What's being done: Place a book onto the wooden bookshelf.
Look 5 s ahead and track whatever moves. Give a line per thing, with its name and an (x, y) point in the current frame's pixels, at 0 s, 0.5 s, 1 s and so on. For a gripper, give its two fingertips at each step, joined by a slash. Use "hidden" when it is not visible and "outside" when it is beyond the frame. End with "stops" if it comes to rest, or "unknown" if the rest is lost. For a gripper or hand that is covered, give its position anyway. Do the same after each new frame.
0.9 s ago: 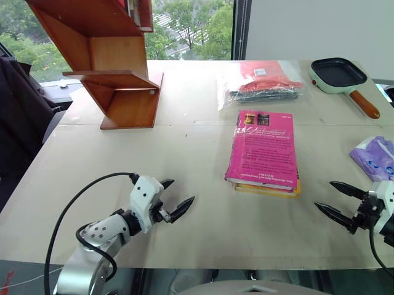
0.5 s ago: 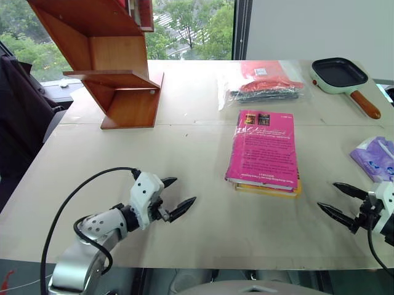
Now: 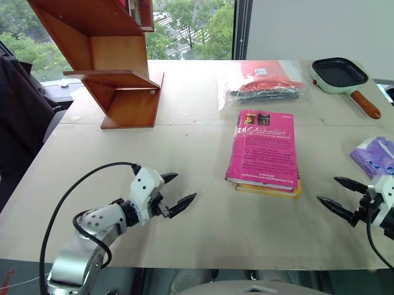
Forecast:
pink book: (263, 149) (261, 148) (256, 148) (241, 150) (246, 151) (250, 150) (248, 145) (238, 77) (165, 34) (109, 48) (88, 55)
left gripper: (179, 174)/(197, 193) (171, 139)/(186, 163) (174, 140)/(187, 165) (179, 147)/(187, 174) (192, 152)/(204, 156) (221, 149)/(227, 138) (225, 142)/(228, 134) (214, 92)/(216, 82) (164, 47)/(160, 27) (114, 55)/(112, 42) (94, 62)/(92, 49)
right gripper: (333, 178)/(316, 196) (303, 145)/(302, 148) (286, 136)/(285, 139) (273, 138)/(272, 141) (310, 146)/(302, 158) (317, 161)/(305, 187) (322, 159)/(307, 188) (335, 118)/(317, 144) (330, 85)/(317, 109) (313, 84)/(307, 112) (311, 88)/(304, 117)

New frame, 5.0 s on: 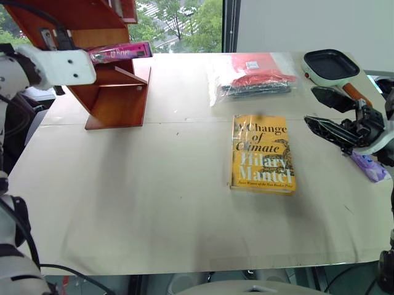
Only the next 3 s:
pink book: (88, 55) (86, 61) (86, 61) (95, 61) (98, 59) (93, 59) (88, 58)
left gripper: (94, 62)/(92, 49) (89, 79)/(76, 58) (51, 61)/(26, 50) (153, 62)/(173, 71) (182, 69)/(206, 78) (167, 64)/(187, 69) (153, 59)/(167, 60)
right gripper: (311, 88)/(304, 117) (313, 90)/(305, 119) (311, 91)/(305, 118) (316, 96)/(305, 123) (318, 98)/(306, 124) (318, 95)/(307, 123) (319, 93)/(308, 121)

